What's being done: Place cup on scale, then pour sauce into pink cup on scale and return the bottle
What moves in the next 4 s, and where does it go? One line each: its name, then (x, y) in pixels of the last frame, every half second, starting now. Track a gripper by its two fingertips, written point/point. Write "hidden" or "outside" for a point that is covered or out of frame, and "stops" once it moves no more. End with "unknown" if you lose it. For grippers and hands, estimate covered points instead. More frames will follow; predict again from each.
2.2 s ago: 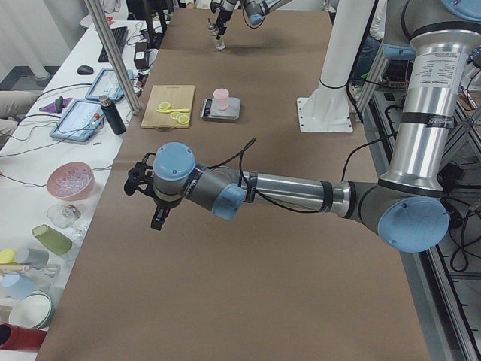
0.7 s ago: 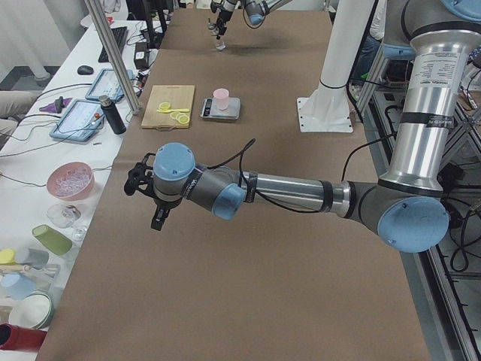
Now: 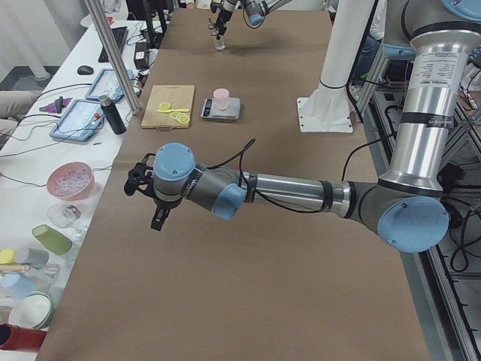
robot's left gripper: (159, 224)/(171, 198) (159, 224)/(171, 199) (159, 225)/(171, 199) (159, 224)/(171, 199) (159, 224)/(170, 199) (159, 224)/(170, 198) (159, 224)/(170, 199) (160, 228)/(171, 202) (165, 238)/(174, 211)
robot's right gripper: (218, 41)/(216, 36) (219, 41)/(216, 34) (221, 40)/(218, 33) (230, 34)/(227, 28) (237, 24)/(234, 19) (239, 14)/(238, 10) outside outside outside

